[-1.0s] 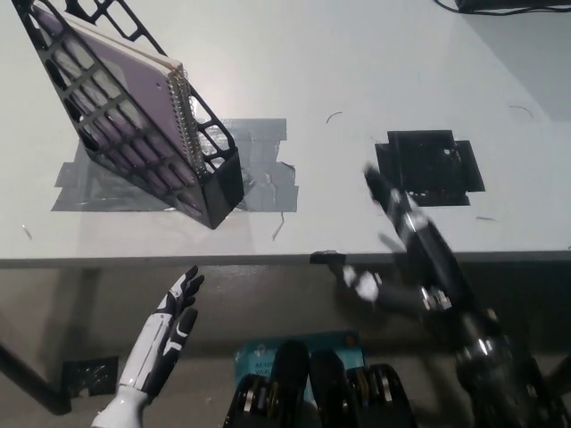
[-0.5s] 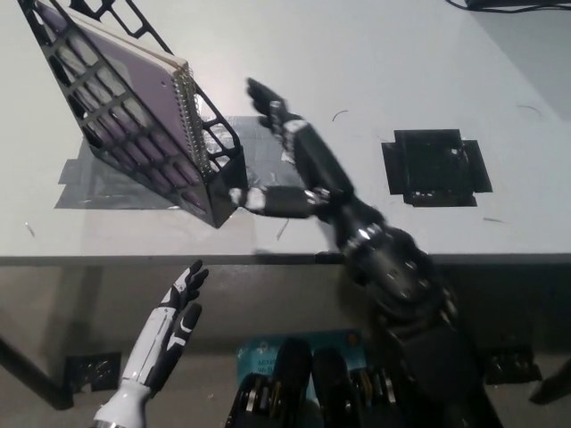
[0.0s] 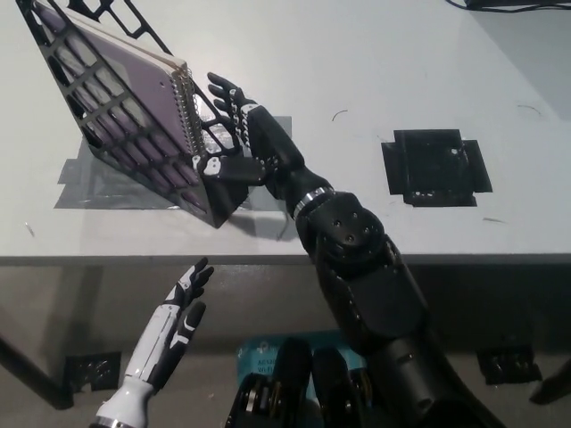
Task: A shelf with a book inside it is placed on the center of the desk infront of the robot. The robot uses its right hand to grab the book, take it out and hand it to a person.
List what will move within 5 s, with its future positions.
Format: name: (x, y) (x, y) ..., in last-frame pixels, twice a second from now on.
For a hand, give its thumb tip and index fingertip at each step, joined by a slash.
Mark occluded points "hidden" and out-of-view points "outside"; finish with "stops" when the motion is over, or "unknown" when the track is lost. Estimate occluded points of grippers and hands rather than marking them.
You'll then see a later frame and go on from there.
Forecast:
purple spiral notebook: (134, 108) (134, 108) (134, 108) (134, 108) (134, 108) (134, 108) (134, 108) (131, 109) (143, 101) (152, 91) (163, 33)
left robot hand: (202, 303)/(206, 259) (208, 304)/(209, 259) (207, 303)/(210, 257) (208, 299)/(211, 253) (210, 300)/(214, 254) (213, 298)/(216, 251) (216, 294)/(216, 246) (214, 289)/(217, 243) (212, 286)/(218, 240) (212, 280)/(219, 234) (215, 274)/(221, 227)
right robot hand: (180, 160)/(209, 75) (173, 129)/(208, 50) (172, 86)/(215, 11) (152, 113)/(191, 12) (141, 135)/(174, 50) (140, 142)/(173, 65) (139, 146)/(172, 72) (146, 132)/(174, 81) (166, 115)/(191, 82) (177, 101)/(204, 70) (197, 0)/(224, 0)

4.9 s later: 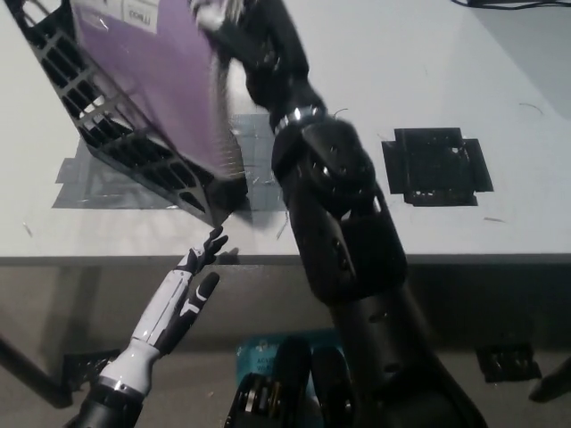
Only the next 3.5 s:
purple spiral notebook: (157, 37) (198, 4) (304, 28) (362, 70) (345, 121) (322, 87) hidden hidden
left robot hand: (215, 274)/(221, 227) (215, 274)/(221, 227) (214, 276)/(220, 230) (212, 280)/(218, 234) stops
right robot hand: (189, 0)/(217, 0) (248, 0)/(272, 0) (379, 0)/(378, 0) (449, 29)/(433, 27) (428, 85)/(412, 79) (417, 86)/(400, 81) (454, 27)/(435, 26) (467, 114)/(475, 41)
human hand: outside outside outside outside (335, 42)/(302, 65) (320, 37)/(289, 45) outside outside

